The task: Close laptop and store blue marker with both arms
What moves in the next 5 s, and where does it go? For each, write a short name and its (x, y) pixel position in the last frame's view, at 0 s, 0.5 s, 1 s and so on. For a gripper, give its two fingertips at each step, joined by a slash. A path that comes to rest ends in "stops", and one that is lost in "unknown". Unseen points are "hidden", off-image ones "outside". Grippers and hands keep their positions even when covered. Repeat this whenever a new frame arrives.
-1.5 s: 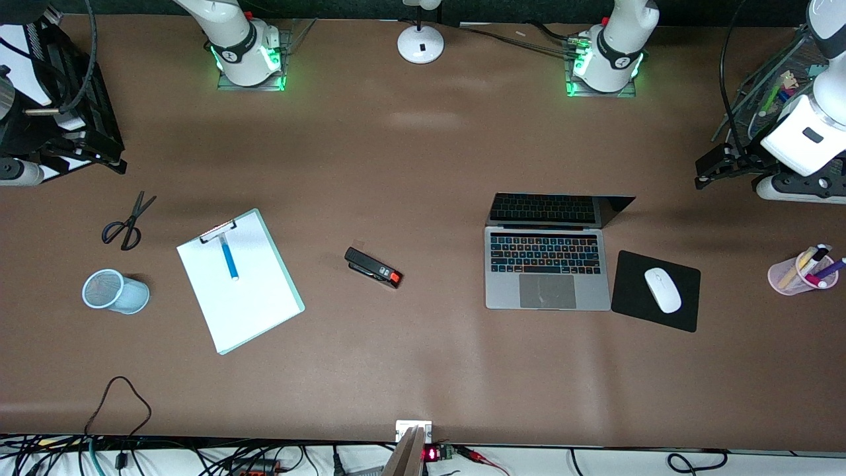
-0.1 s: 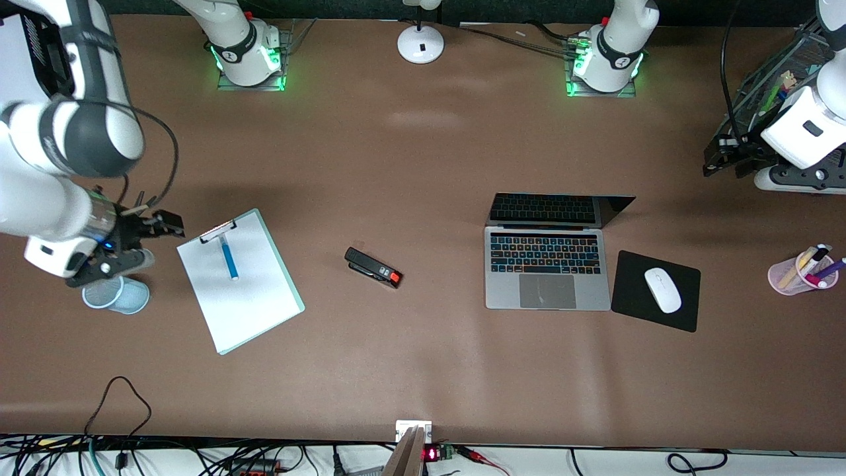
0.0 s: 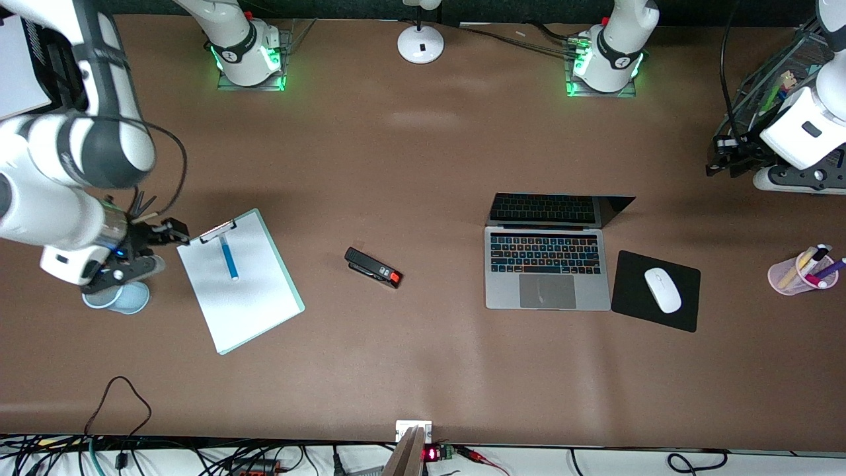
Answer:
blue marker: (229, 257) (229, 257) (229, 257) (229, 257) (229, 257) (228, 257) (186, 263) (156, 259) (113, 257) (103, 275) (99, 287)
silver laptop: (549, 251) (549, 251) (549, 251) (549, 251) (549, 251) (549, 251) (547, 264) stops
robot's left gripper: (705, 172)/(731, 173) (700, 168)/(700, 168) (629, 152)/(630, 152) (587, 160)/(588, 160) (571, 161)/(571, 161) (554, 190)/(554, 190) (558, 221)/(559, 221) (558, 261)/(559, 261) (555, 287)/(556, 287) (546, 298)/(546, 298) (542, 300)/(542, 300)
robot's right gripper: (149, 255)/(183, 242) (200, 279)/(217, 270) (222, 282)/(237, 274) (227, 280)/(237, 275) (226, 281)/(237, 276) (227, 283)/(233, 280) (190, 296)/(197, 293) (158, 287)/(165, 283) (113, 274)/(118, 268) (106, 282)/(109, 274) (95, 296)/(98, 288)

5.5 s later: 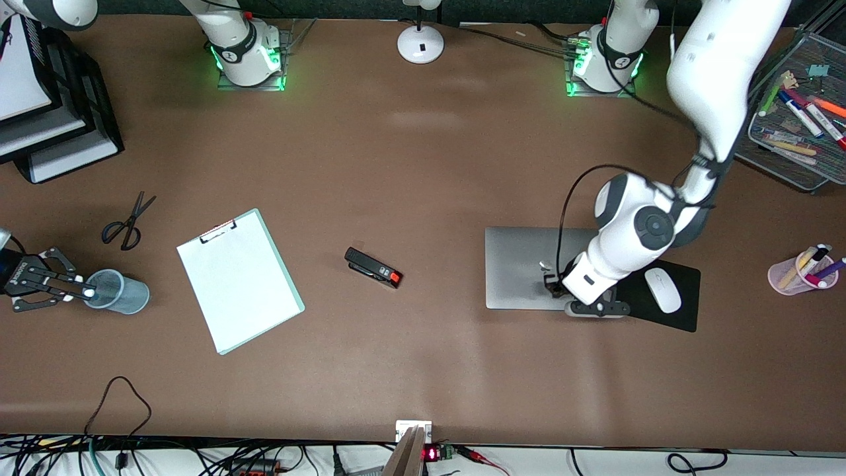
blue marker: (98, 291) (113, 292) stops
robot's left gripper: (552, 295)/(552, 295) (590, 241)/(591, 241) (620, 191)/(623, 191) (656, 183)/(680, 186) (697, 173)/(750, 177) (689, 182)/(741, 186) (689, 174)/(740, 178) stops
robot's right gripper: (91, 299)/(95, 291) (101, 303)/(109, 288) (84, 309)/(103, 270) (80, 296)/(106, 264) (87, 242)/(124, 223) (102, 176)/(153, 169) (80, 145)/(134, 141) (75, 125)/(129, 122) (76, 130)/(130, 128) (75, 138)/(128, 136) (69, 145)/(124, 143)

